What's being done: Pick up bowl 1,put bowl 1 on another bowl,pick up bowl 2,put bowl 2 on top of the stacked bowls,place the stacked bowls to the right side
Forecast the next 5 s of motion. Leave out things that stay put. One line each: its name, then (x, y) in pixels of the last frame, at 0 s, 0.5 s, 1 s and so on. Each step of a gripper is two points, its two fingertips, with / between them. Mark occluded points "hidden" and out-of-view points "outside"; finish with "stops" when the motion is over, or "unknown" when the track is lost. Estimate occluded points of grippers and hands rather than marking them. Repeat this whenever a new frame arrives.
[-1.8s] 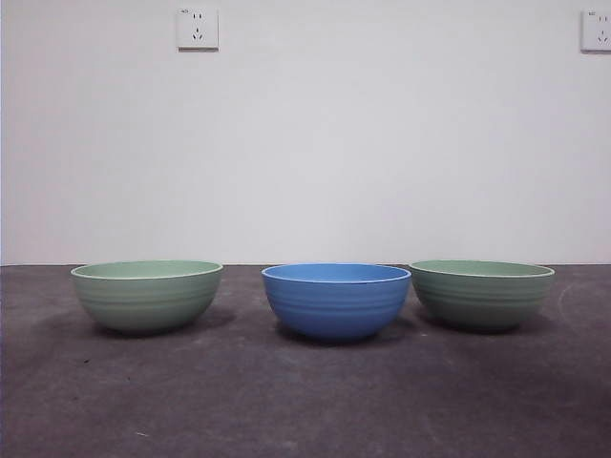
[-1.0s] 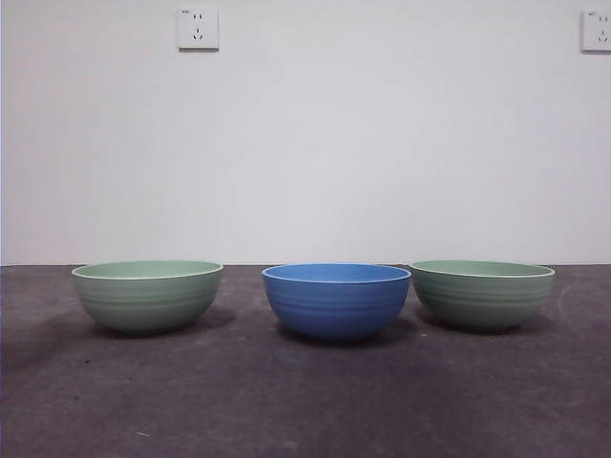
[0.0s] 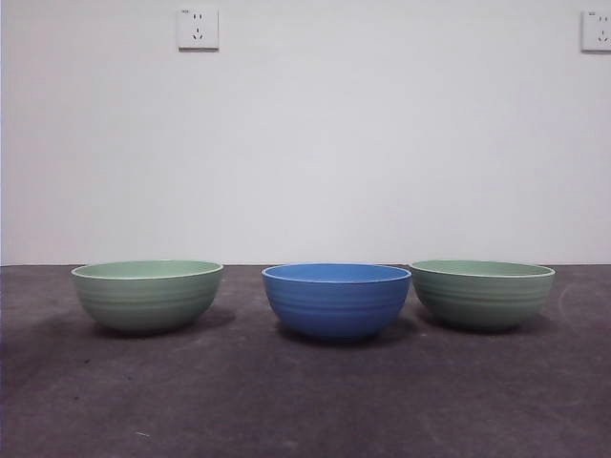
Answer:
green bowl: (482, 295) (482, 295) (482, 295) (482, 295) (482, 295) (469, 250) (430, 178) (342, 245) (337, 273) (335, 280) (334, 280)
left gripper: outside outside outside outside outside outside outside outside outside (23, 222)/(106, 195) (42, 254)/(111, 241)
right gripper: outside (588, 46)/(609, 76) (552, 128)/(609, 157) (509, 227)/(598, 254) (519, 268)/(570, 281) (517, 233)/(542, 239) (483, 166)/(490, 168) (395, 234)/(403, 235) (367, 227)/(403, 234) (427, 72)/(473, 92) outside

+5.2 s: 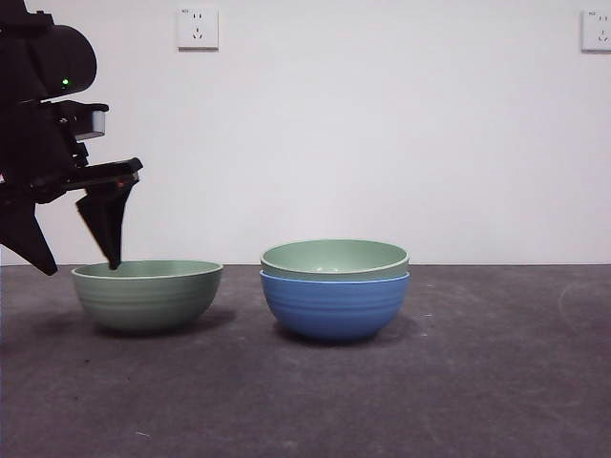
green bowl: (334, 280) (334, 280) (334, 280) (334, 280) (341, 283) (334, 281) (334, 281) (334, 281) (334, 281) (339, 266) (435, 243)
green bowl: (147, 296) (149, 289) (225, 152) (327, 206) (344, 249) (333, 262) (333, 262) (333, 262) (333, 262) (339, 246) (435, 226)
blue bowl: (334, 302) (334, 302) (334, 302) (334, 302) (339, 303) (334, 303) (334, 303) (334, 303) (334, 303) (338, 288) (433, 264)
left gripper: (52, 273)/(115, 267) (87, 285)/(95, 283) (164, 143)/(171, 142) (266, 203)/(274, 203) (281, 247)/(288, 246) (255, 213)/(294, 207) (231, 129)/(269, 122) outside outside outside outside
right gripper: outside outside outside outside outside outside (444, 69)/(527, 103) (375, 205)/(448, 231) (383, 254)/(418, 279) (393, 254)/(413, 268) (483, 233)/(503, 244)

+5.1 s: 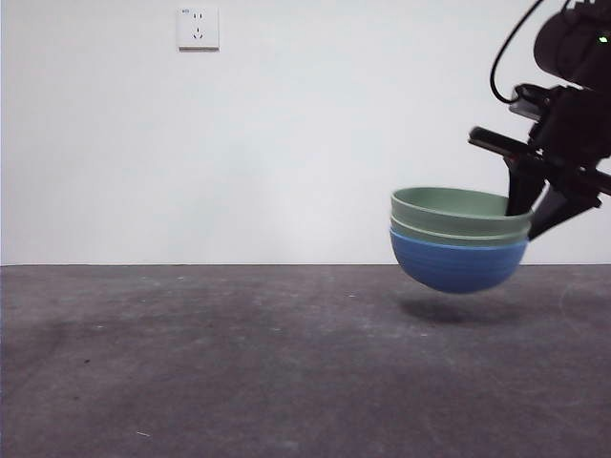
green bowl: (459, 239) (465, 272) stops
green bowl: (460, 222) (465, 256) stops
blue bowl: (457, 259) (464, 291) stops
right gripper: (506, 229)/(527, 239) (508, 263)/(538, 281) (508, 207)/(559, 237) (522, 68)/(579, 87) (525, 0)/(581, 3) outside outside outside outside outside outside

